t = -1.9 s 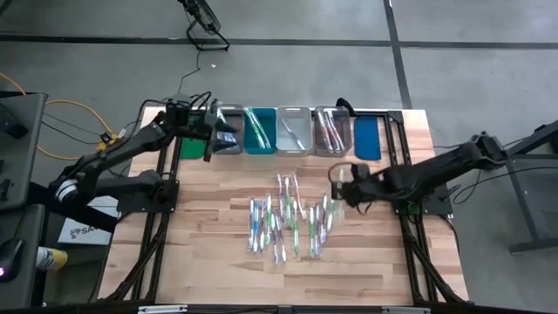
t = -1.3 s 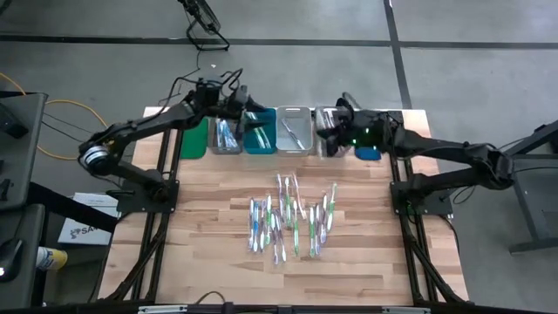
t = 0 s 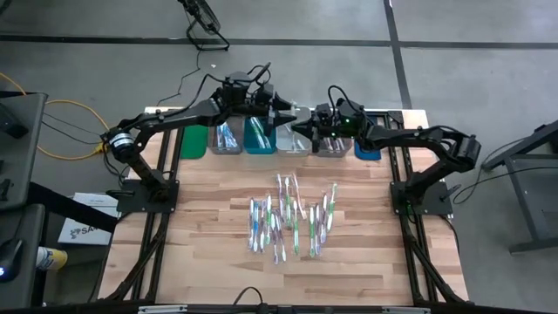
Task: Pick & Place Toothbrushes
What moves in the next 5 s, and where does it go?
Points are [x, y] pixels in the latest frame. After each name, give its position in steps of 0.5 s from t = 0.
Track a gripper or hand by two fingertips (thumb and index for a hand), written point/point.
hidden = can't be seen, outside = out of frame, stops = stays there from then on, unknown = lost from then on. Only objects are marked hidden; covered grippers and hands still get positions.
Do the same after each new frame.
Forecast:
wrapped green toothbrush: [294, 126] [294, 126] [294, 126] [286, 122] [276, 117] [267, 116] [262, 119] [262, 122] stops
robot's left gripper: [296, 107]/[296, 117] [296, 111]/[297, 115] [297, 113]/[297, 114] [296, 112]/[296, 113] [283, 98]/[283, 99] [272, 96]/[272, 96] [265, 102]/[265, 103] [262, 104]/[263, 104] [261, 107]/[263, 107] [258, 110]/[265, 111] [250, 103]/[257, 108]
robot's right gripper: [291, 127]/[291, 127] [290, 129]/[290, 128] [290, 129]/[290, 129] [290, 131]/[291, 128] [298, 131]/[299, 127] [307, 128]/[308, 125] [308, 131]/[309, 128] [308, 131]/[310, 127] [308, 131]/[310, 127] [309, 134]/[311, 131] [308, 145]/[311, 143]

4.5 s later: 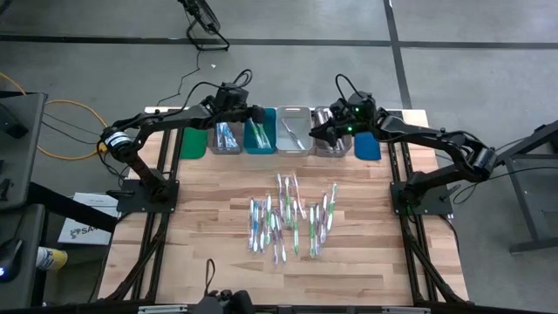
wrapped green toothbrush: [331, 207] [331, 207] [331, 207] [331, 207] [332, 208] [332, 208] [329, 208] [324, 178] [313, 137] [303, 125] [288, 126]
robot's left gripper: [258, 110]/[265, 111] [250, 103]/[257, 108] [241, 103]/[243, 113] [233, 113]/[234, 125] [229, 119]/[228, 130] [229, 118]/[228, 130] [228, 120]/[228, 132] [240, 126]/[239, 137] [273, 120]/[272, 132] [294, 124]/[294, 133] [295, 123]/[295, 133]
robot's right gripper: [309, 134]/[311, 131] [308, 145]/[311, 143] [317, 175]/[323, 176] [329, 178]/[336, 180] [329, 189]/[337, 192] [332, 193]/[335, 194] [327, 187]/[328, 187] [318, 155]/[318, 155] [308, 117]/[308, 117] [301, 110]/[301, 110] [285, 111]/[285, 111]

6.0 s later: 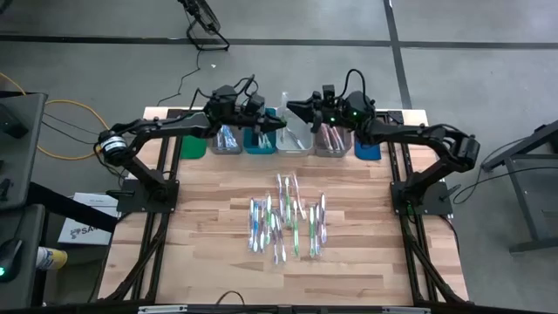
wrapped green toothbrush: [284, 118] [271, 106] [253, 103] [255, 120] [257, 124] stops
hand on the left: outside outside outside outside outside [228, 295]/[224, 285] [231, 297]/[232, 285] [225, 297]/[228, 282] [217, 298]/[220, 282] outside outside
robot's left gripper: [286, 122]/[286, 122] [275, 113]/[275, 114] [255, 106]/[255, 106] [249, 107]/[249, 108] [249, 110]/[248, 111] [257, 119]/[256, 120] [263, 120]/[258, 122] [262, 116]/[255, 119] [255, 107]/[249, 112] [259, 125]/[256, 129] [266, 143]/[265, 143]
robot's right gripper: [287, 105]/[287, 104] [294, 101]/[293, 99] [292, 108]/[291, 107] [292, 110]/[290, 109] [292, 109]/[291, 108] [301, 105]/[299, 103] [307, 110]/[307, 107] [307, 111]/[307, 108] stops

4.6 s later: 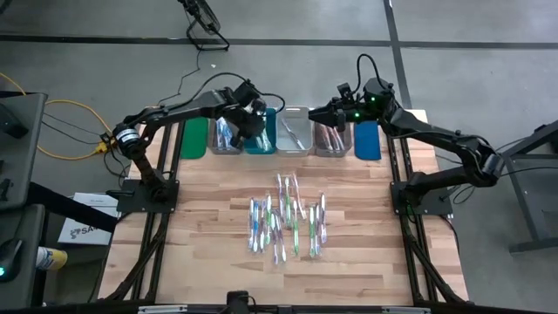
hand on the left: outside outside outside outside outside outside outside [227, 312]/[221, 304] [234, 308]/[235, 294] stops
robot's left gripper: [262, 132]/[260, 135] [267, 143]/[267, 143] [262, 128]/[262, 128] [265, 150]/[265, 150] [266, 150]/[266, 150] [265, 145]/[265, 145] [264, 139]/[264, 139] [260, 132]/[260, 132] [267, 129]/[259, 136] [268, 128]/[265, 131] [264, 126]/[264, 126]

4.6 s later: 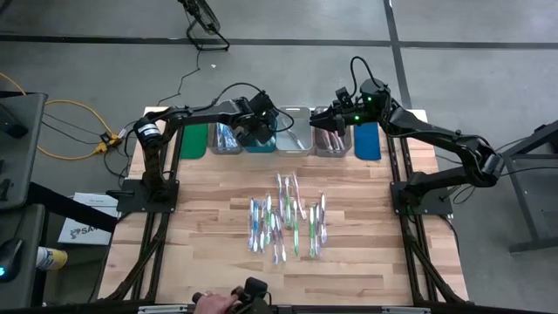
robot's left gripper: [267, 129]/[265, 130] [265, 124]/[265, 124] [260, 119]/[260, 119] [261, 124]/[261, 124] [263, 122]/[257, 126] [267, 121]/[264, 127] [265, 127]/[263, 131] [257, 143]/[256, 145] [242, 151]/[240, 154] [235, 154]/[234, 157] [234, 155]/[233, 158]
robot's right gripper: [310, 123]/[310, 119] [310, 123]/[310, 119] [310, 123]/[310, 119] [310, 123]/[310, 118] [310, 125]/[310, 120] [312, 133]/[313, 130] [318, 158]/[326, 156] [322, 175]/[332, 176] [320, 197]/[331, 198] [320, 204]/[331, 204] [322, 202]/[329, 203]

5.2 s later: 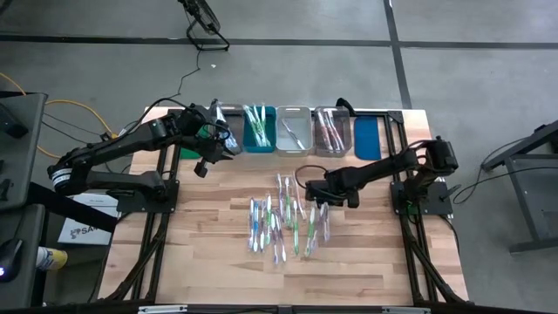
wrapped purple toothbrush: [326, 217] [326, 215] [327, 214] [327, 225] [327, 236] [327, 237] [328, 238] [330, 239] [326, 217] [324, 188] [327, 150]
robot's left gripper: [234, 155]/[233, 158] [233, 156]/[232, 159] [233, 157]/[231, 159] [231, 158]/[230, 161] [231, 158]/[230, 161] [231, 158]/[230, 161] [230, 159]/[229, 162] [230, 159]/[229, 162] [231, 158]/[230, 161] [239, 153]/[238, 156] [264, 137]/[263, 145]
robot's right gripper: [322, 200]/[328, 201] [318, 194]/[329, 195] [325, 190]/[334, 191] [330, 204]/[337, 204] [328, 213]/[335, 215] [324, 217]/[336, 220] [328, 226]/[340, 230] [332, 227]/[335, 227] [331, 215]/[331, 215] [331, 167]/[331, 168] [336, 134]/[336, 134]

